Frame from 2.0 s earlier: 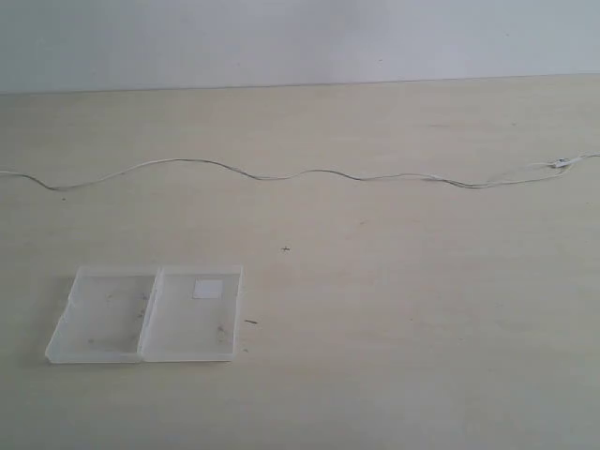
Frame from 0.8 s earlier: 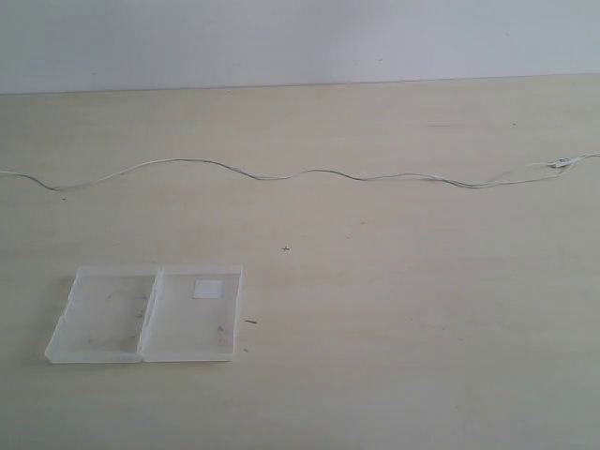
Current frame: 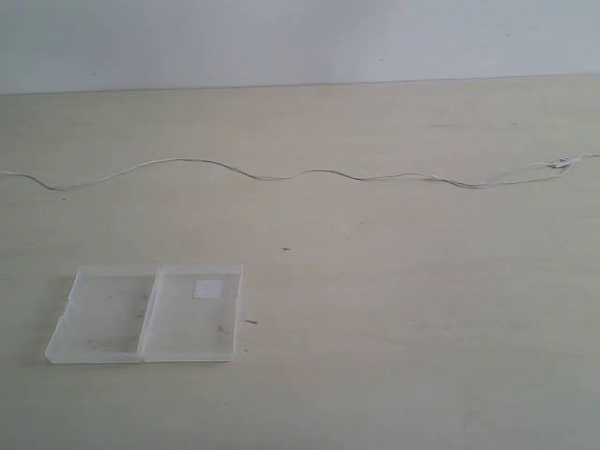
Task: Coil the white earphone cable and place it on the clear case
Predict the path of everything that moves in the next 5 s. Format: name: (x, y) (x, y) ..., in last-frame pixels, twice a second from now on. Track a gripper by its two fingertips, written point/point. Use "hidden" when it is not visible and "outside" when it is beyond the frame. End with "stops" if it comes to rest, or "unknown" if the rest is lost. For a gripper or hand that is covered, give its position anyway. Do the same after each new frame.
right gripper: outside outside outside outside (385, 103)/(392, 104) (377, 114)/(384, 116) (356, 150)/(364, 150) (335, 161)/(352, 163) (346, 131)/(379, 142) (345, 141)/(368, 147) (334, 160)/(341, 159)

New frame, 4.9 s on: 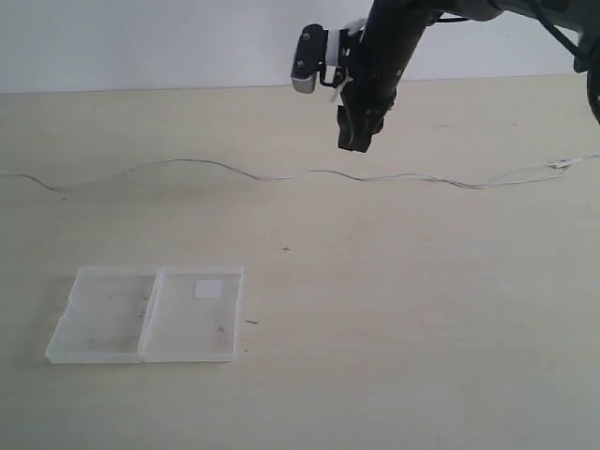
white earphone cable: (317, 172) (317, 172) (317, 172) (317, 173) (317, 181) (317, 188) (317, 188) (317, 188) (317, 189) (317, 190) (318, 183)
right gripper: (345, 148)/(360, 151) (298, 195)/(285, 184) (291, 194)/(283, 183) (282, 183)/(280, 176) (281, 178)/(279, 165) (280, 172)/(278, 155) (286, 197)/(277, 194) (294, 206)/(285, 204) (301, 211)/(289, 210) (296, 218)/(283, 209) (281, 204)/(275, 194)

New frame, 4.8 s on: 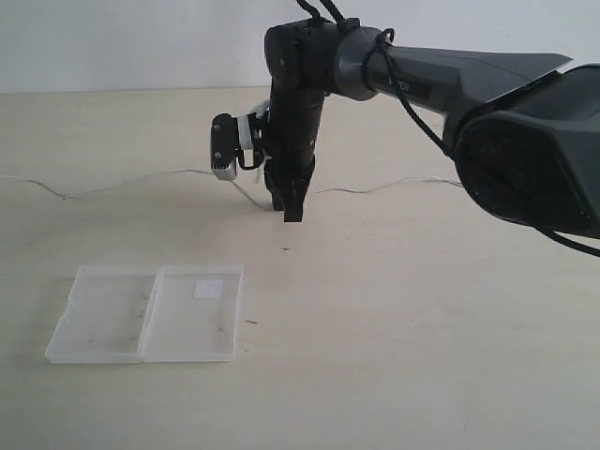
white earphone cable: (317, 190) (321, 169) (323, 157) (325, 150) (327, 141) (291, 147) (252, 157) (258, 156) (262, 161) (264, 164) (264, 165)
right gripper: (292, 221)/(279, 209) (257, 169)/(266, 163) (221, 123)/(253, 124) outside outside outside outside outside outside outside outside

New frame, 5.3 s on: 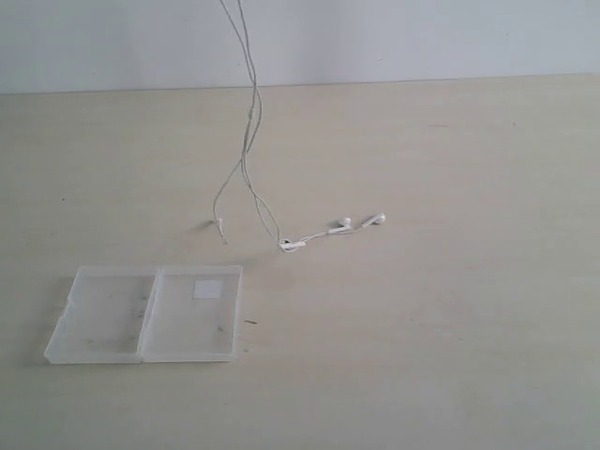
white earphone cable: (263, 166) (272, 163) (272, 164) (272, 162) (270, 161) (269, 162) (269, 163) (268, 164) (266, 167) (270, 170) (275, 173)
left gripper: outside outside outside outside (54, 121)/(31, 93) (90, 95)/(75, 76) (125, 69)/(119, 60) (145, 56)/(124, 37) (201, 75)/(174, 49) (252, 98)/(219, 71) (281, 98)/(235, 72)

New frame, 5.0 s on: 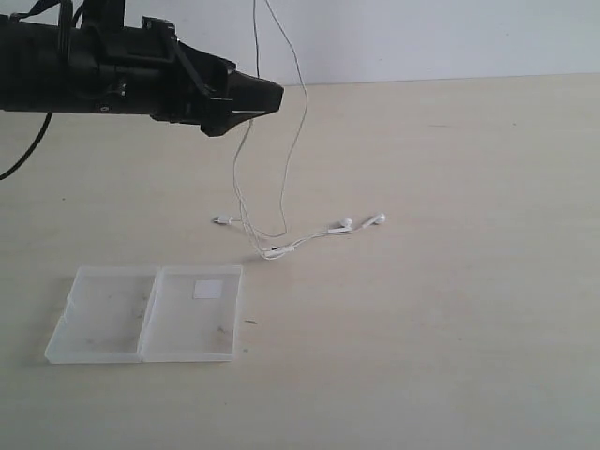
white earphone cable: (275, 173) (280, 159) (308, 145) (310, 148) (297, 159) (289, 164) stops
left gripper: (281, 98)/(235, 72) (190, 53)/(178, 43) (148, 59)/(145, 53) (159, 51)/(155, 44) (219, 58)/(197, 42) (259, 64)/(230, 34) (269, 80)/(243, 43) (285, 88)/(262, 55) (321, 104)/(301, 71) (327, 109)/(311, 79) (318, 96)/(315, 88)

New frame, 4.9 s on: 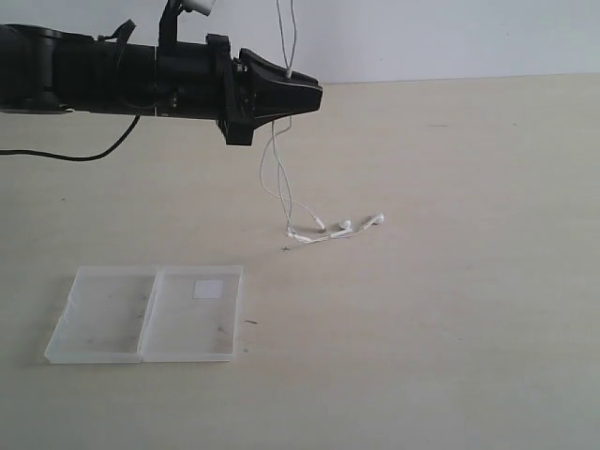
white earphone cable: (287, 165) (280, 161) (263, 153) (223, 145) (224, 132) (218, 125) (206, 128) (204, 132) stops
right gripper: outside outside outside outside outside (274, 29)/(304, 50) (263, 96)/(295, 118) (247, 140)/(272, 159) (255, 100)/(269, 101) (262, 23)/(270, 25) (258, 44)/(266, 48)
left gripper: (322, 98)/(318, 89) (302, 84)/(301, 78) (268, 49)/(267, 43) (252, 20)/(251, 15) (231, 8)/(229, 6) (216, 0)/(214, 0) (211, 0)/(210, 0) (209, 0)/(207, 0) (205, 0)/(203, 0) (201, 0)/(199, 0) (204, 4)/(203, 1)

